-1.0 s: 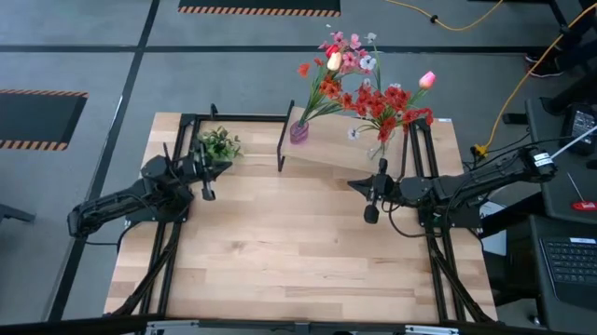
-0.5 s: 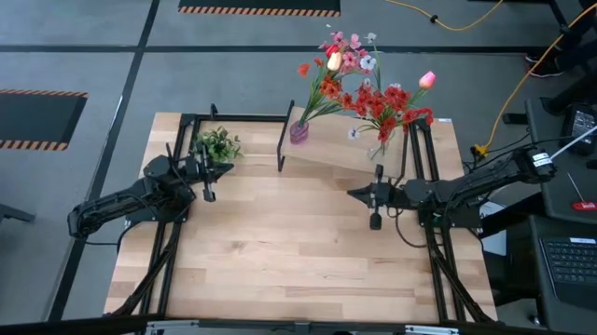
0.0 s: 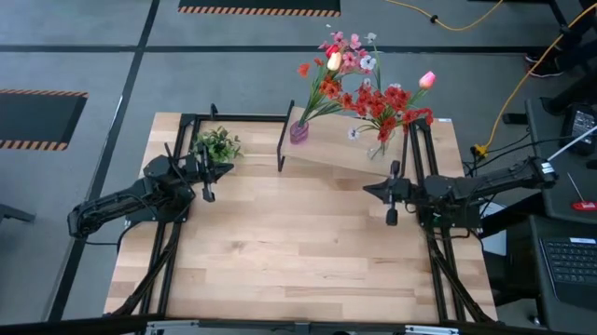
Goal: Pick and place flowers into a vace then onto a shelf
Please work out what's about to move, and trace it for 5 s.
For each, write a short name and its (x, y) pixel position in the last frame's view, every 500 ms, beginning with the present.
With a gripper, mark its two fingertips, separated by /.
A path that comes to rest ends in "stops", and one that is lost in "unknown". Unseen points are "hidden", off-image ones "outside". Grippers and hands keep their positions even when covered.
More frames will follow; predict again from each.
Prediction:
robot's right gripper: (363, 189)/(363, 189) (363, 190)/(363, 189) (362, 202)/(362, 202) (378, 222)/(378, 222) stops

